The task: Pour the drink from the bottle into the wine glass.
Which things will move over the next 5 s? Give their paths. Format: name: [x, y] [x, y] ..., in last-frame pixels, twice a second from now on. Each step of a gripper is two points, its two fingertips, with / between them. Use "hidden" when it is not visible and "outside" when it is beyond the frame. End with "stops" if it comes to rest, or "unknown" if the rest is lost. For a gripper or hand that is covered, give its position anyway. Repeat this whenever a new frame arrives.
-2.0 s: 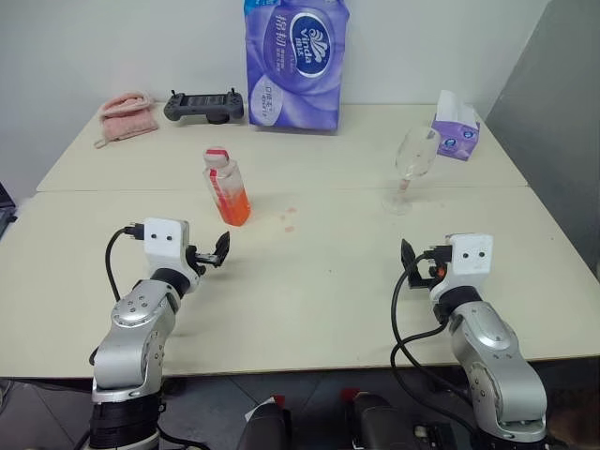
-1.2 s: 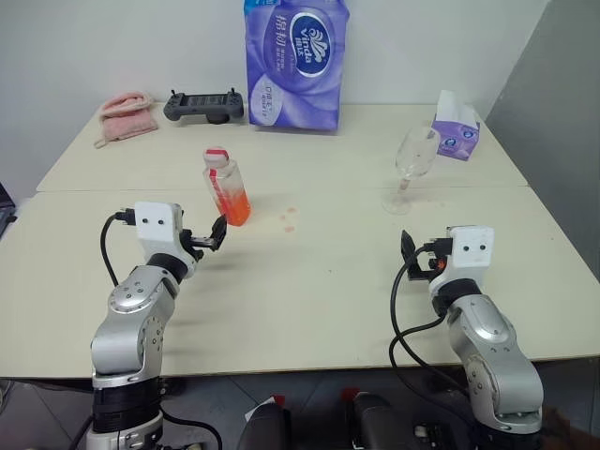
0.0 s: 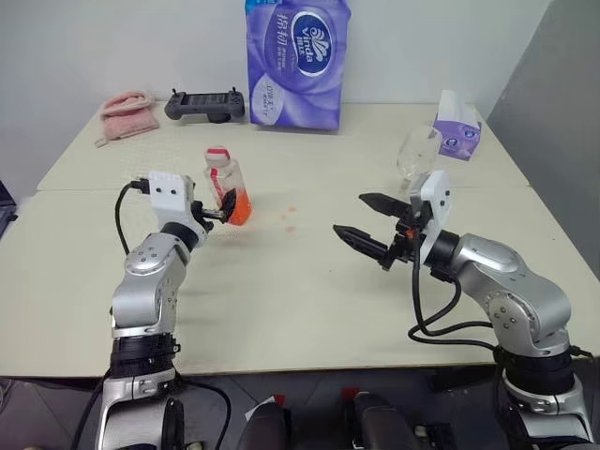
clear bottle of orange drink: [227, 188] [227, 188] [227, 188] [227, 187] [229, 187] [230, 187] [255, 187] [281, 187] [311, 194] [313, 202] [315, 208]
white bottle cap with red stripe: [217, 156] [217, 156] [217, 156] [217, 155] [220, 155] [221, 155] [249, 153] [278, 151] [311, 157] [313, 165] [314, 171]
left gripper: [183, 184]/[234, 188] [197, 171]/[247, 175] [202, 168]/[252, 172] [204, 167]/[250, 171] [208, 167]/[246, 170] [212, 166]/[243, 169] [245, 165]/[271, 174] [277, 164]/[299, 179] [315, 172]/[333, 193] [320, 180]/[335, 199] [324, 186]/[337, 204]
right gripper: [333, 227]/[358, 196] [330, 220]/[358, 190] [330, 218]/[358, 187] [329, 214]/[358, 183] [329, 207]/[358, 175] [329, 200]/[359, 168] [316, 185]/[348, 154] [302, 170]/[338, 141] [285, 158]/[322, 132] [290, 165]/[318, 145] [293, 169]/[314, 154]

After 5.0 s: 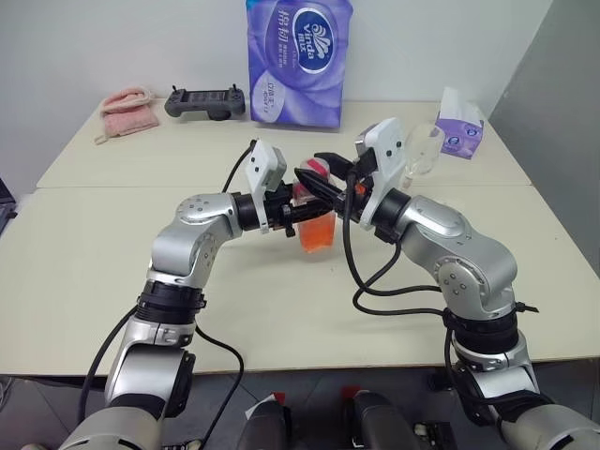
clear bottle of orange drink: [315, 208] [319, 218] [307, 212] [317, 213] [319, 211] [322, 214] [326, 219] [328, 218] [328, 216] [329, 217] [323, 216]
white bottle cap with red stripe: [314, 171] [318, 175] [307, 174] [318, 176] [319, 175] [322, 177] [326, 183] [328, 182] [329, 179] [331, 181] [324, 176]
left gripper: [324, 186]/[337, 204] [337, 195]/[345, 217] [325, 190]/[333, 211] [330, 191]/[340, 212] [333, 189]/[343, 209] [336, 192]/[346, 213] [342, 199]/[351, 219] [344, 199]/[353, 219] [345, 196]/[354, 217] [346, 198]/[355, 218] [340, 193]/[350, 214]
right gripper: [293, 169]/[314, 154] [299, 183]/[305, 159] [348, 198]/[366, 159] [294, 168]/[330, 137] [286, 188]/[319, 157] [303, 175]/[317, 157] [312, 187]/[320, 163] [320, 199]/[342, 159] [289, 194]/[318, 158] [303, 181]/[320, 162] [300, 184]/[305, 162]

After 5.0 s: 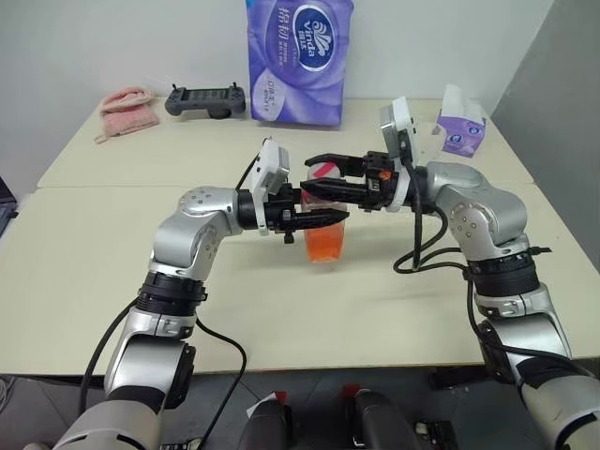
white bottle cap with red stripe: [324, 176] [330, 182] [329, 183] [329, 183] [327, 182] [326, 181] [329, 182] [329, 181] [329, 181] [331, 183] [377, 173]
right gripper: [300, 184]/[305, 162] [301, 190]/[310, 163] [306, 187]/[318, 163] [313, 185]/[328, 162] [337, 187]/[350, 156] [339, 188]/[356, 150] [305, 189]/[330, 152] [314, 190]/[337, 153] [301, 191]/[322, 156] [308, 186]/[320, 164] [354, 174]/[370, 155]

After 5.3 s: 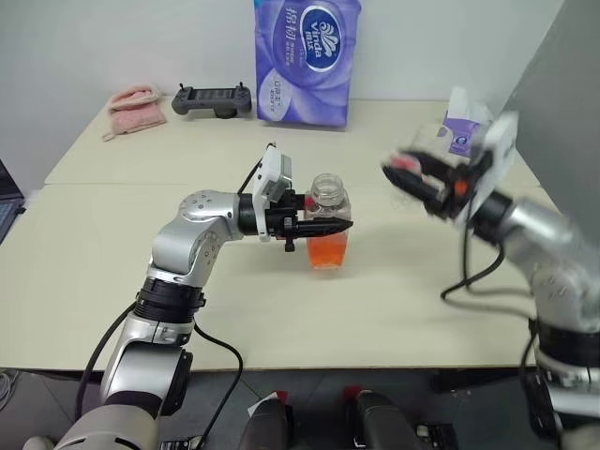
clear bottle of orange drink: [327, 221] [328, 222] [331, 221] [291, 192] [225, 144] [220, 166] [218, 178] [218, 178] [222, 179] [218, 180] [215, 180]
white bottle cap with red stripe: [405, 167] [439, 244] [438, 254] [438, 254] [438, 254] [438, 254] [438, 254] [438, 254] hidden hidden [438, 254]
left gripper: [344, 202]/[353, 223] [345, 201]/[354, 223] [347, 200]/[357, 222] [295, 172]/[314, 186] [208, 125]/[242, 127] [203, 145]/[235, 149] [196, 160]/[234, 164] [197, 177]/[243, 185] [247, 202]/[278, 226] [275, 205]/[300, 236] [292, 202]/[314, 237]
right gripper: [382, 167]/[400, 150] [412, 232]/[450, 227] [412, 232]/[462, 228] [390, 206]/[431, 189] [345, 171]/[370, 131] [338, 178]/[363, 139] [339, 180]/[365, 144] [348, 191]/[375, 157] [376, 221]/[408, 199] [383, 211]/[422, 199] [386, 190]/[427, 187]

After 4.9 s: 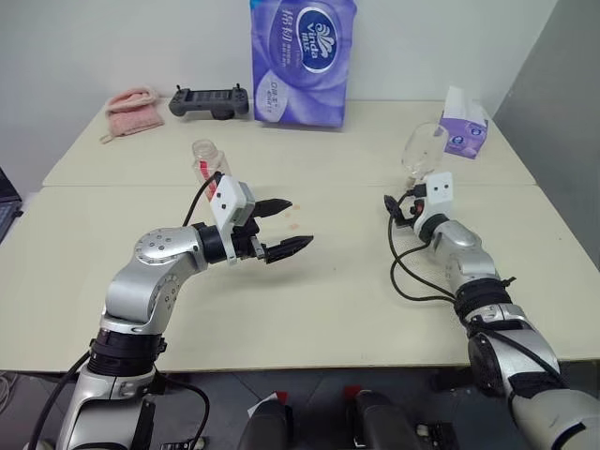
clear wine glass: [418, 168] [418, 168] [381, 164] [335, 163] [303, 179] [301, 184] stops
left gripper: [292, 202]/[314, 237] [292, 202]/[313, 236] [268, 216]/[294, 246] [238, 233]/[270, 258] [214, 241]/[252, 264] [211, 233]/[250, 257] [214, 230]/[251, 254] [215, 230]/[253, 252] [218, 228]/[256, 250] [219, 229]/[256, 249] [188, 206]/[235, 215]
right gripper: [385, 195]/[429, 190] [394, 187]/[414, 184] [364, 182]/[378, 178] [326, 181]/[337, 177] [297, 196]/[308, 192] [297, 201]/[308, 196] [293, 201]/[304, 196] [291, 204]/[306, 196] [286, 209]/[316, 193] [311, 227]/[339, 204] [319, 245]/[338, 205]

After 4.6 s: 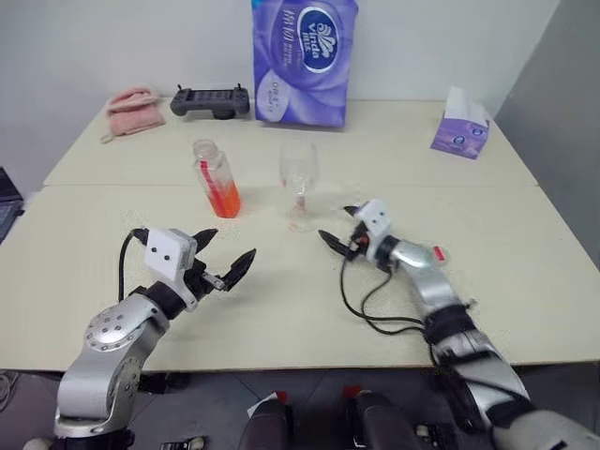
clear bottle of orange drink: [217, 179] [217, 179] [217, 179] [217, 180] [216, 181] [232, 148] [255, 121] [260, 119] [253, 121] [252, 118] [252, 115]
left gripper: [218, 230]/[256, 248] [180, 201]/[230, 206] [191, 185]/[239, 188] [197, 182]/[235, 186] [202, 180]/[232, 184] [220, 142]/[248, 156] [242, 111]/[261, 136] [249, 103]/[259, 133] [249, 99]/[252, 130] [249, 98]/[250, 128] [249, 94]/[249, 125]
right gripper: [318, 231]/[344, 207] [320, 248]/[337, 204] [315, 227]/[337, 188] [317, 221]/[341, 184] [319, 215]/[345, 179] [325, 193]/[356, 157] [330, 177]/[365, 141] [332, 177]/[367, 141] [333, 178]/[369, 144] stops

